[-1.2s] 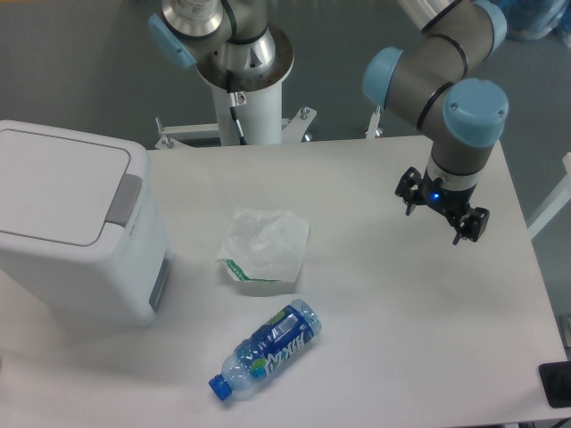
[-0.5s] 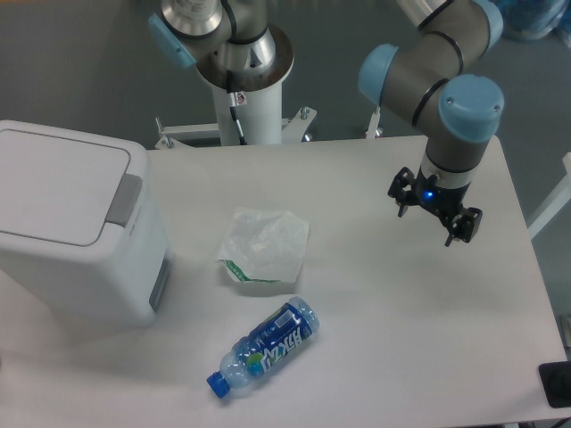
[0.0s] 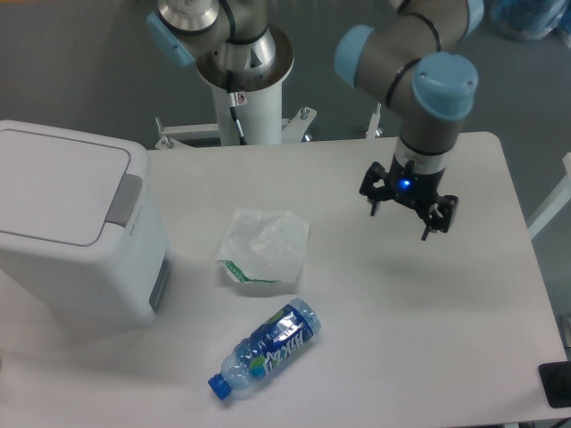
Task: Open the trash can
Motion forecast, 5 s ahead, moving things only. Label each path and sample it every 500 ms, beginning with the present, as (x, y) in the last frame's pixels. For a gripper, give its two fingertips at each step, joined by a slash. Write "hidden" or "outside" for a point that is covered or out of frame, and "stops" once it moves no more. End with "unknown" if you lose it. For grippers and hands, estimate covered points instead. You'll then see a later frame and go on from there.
gripper: (422, 235)/(374, 214) (354, 226)/(304, 200) (276, 223)/(222, 193) (226, 225)/(167, 196) (180, 224)/(121, 192) (178, 228)/(119, 195) (185, 231)/(127, 201) (185, 232)/(128, 202) (196, 230)/(135, 198) (265, 225)/(200, 198) (328, 233)/(268, 215)

